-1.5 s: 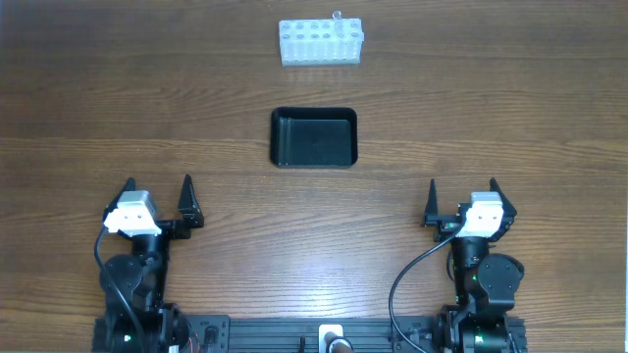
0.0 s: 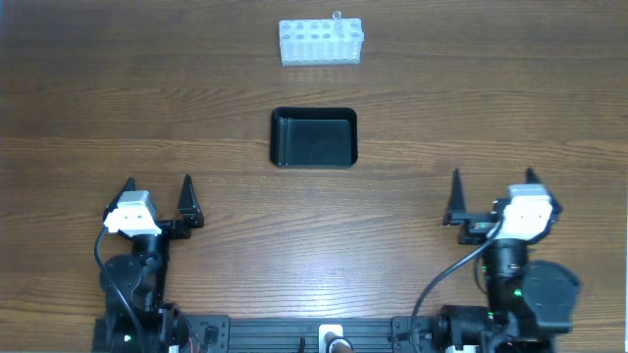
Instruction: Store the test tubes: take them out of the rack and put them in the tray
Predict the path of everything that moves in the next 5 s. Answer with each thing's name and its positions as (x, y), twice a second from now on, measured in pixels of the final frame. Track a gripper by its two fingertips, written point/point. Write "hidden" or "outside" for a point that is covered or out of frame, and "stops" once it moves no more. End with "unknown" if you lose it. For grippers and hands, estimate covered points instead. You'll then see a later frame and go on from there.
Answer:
robot's right gripper: (456, 171)/(523, 168) (464, 108)/(539, 98) (380, 49)/(448, 21) (361, 29)/(420, 25) (342, 20)/(391, 16) (330, 23)/(373, 17) (329, 21)/(370, 15) (325, 17)/(362, 13) (328, 19)/(361, 16) (329, 20)/(360, 17) (324, 25)/(354, 22)

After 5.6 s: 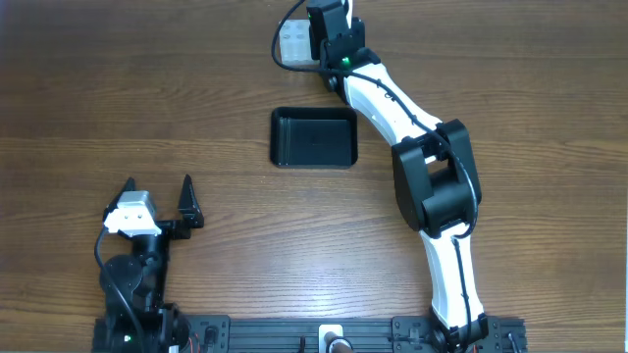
clear test tube: hidden hidden hidden hidden hidden hidden hidden (342, 120) (335, 131) (335, 137) (336, 139)
robot's right gripper: (329, 26)/(346, 24) (335, 28)/(342, 27) (337, 27)/(341, 26) (336, 28)/(340, 28) (334, 17)/(337, 17) (332, 7)/(336, 7) (348, 54)/(351, 54) (343, 96)/(346, 96) (331, 114)/(335, 114) (335, 118)/(338, 118) (335, 123)/(338, 123)

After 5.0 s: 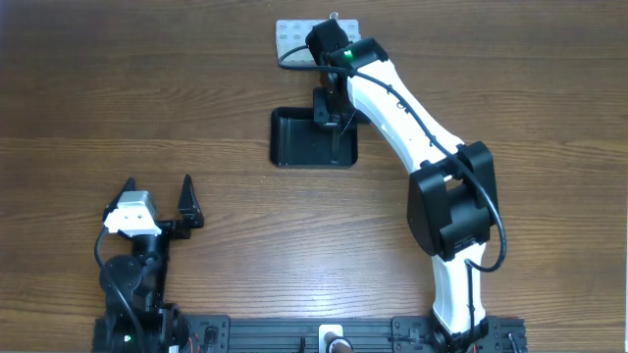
robot's right gripper: (335, 123)/(338, 123) (336, 124)/(340, 124) (336, 123)/(339, 123) (334, 123)/(342, 123) (332, 127)/(349, 127) (323, 97)/(348, 95) (326, 12)/(360, 12) outside (321, 6)/(354, 2) (321, 14)/(351, 9) (323, 14)/(350, 10)

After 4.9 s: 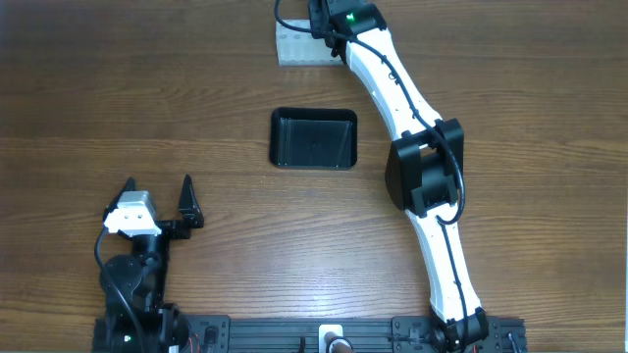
robot's right gripper: (322, 14)/(350, 10) (326, 14)/(351, 11) (333, 13)/(345, 12) (338, 13)/(341, 12) (338, 13)/(341, 13) (339, 4)/(342, 3) outside (334, 37)/(338, 36) (332, 78)/(335, 78) (325, 96)/(328, 96) (318, 108)/(322, 108)

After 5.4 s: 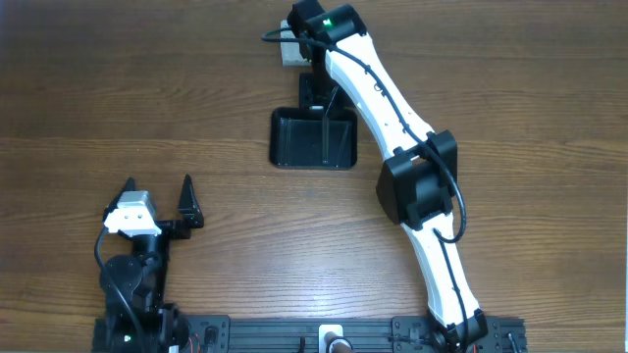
clear test tube: (325, 136) (329, 138) (331, 141) (332, 143) (336, 144) stops
robot's right gripper: (323, 115)/(326, 115) (328, 118)/(331, 118) (329, 120)/(332, 120) (327, 122)/(335, 122) (321, 122)/(342, 121) (321, 126)/(347, 123) (327, 105)/(369, 99) (362, 100)/(418, 89) (420, 156)/(481, 153) (432, 155)/(489, 151) (449, 146)/(506, 150)

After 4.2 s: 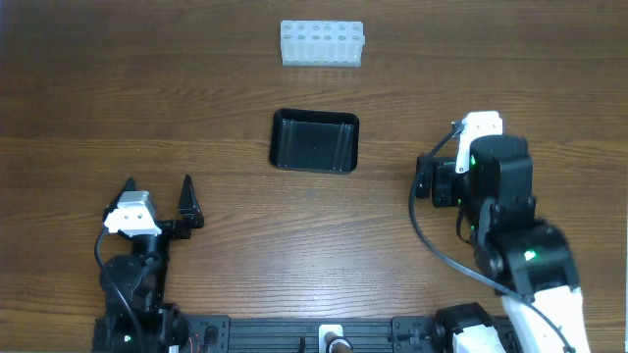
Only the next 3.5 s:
robot's right gripper: (424, 157)/(482, 153) (441, 150)/(498, 150) (445, 159)/(500, 163) (444, 179)/(499, 183) stops

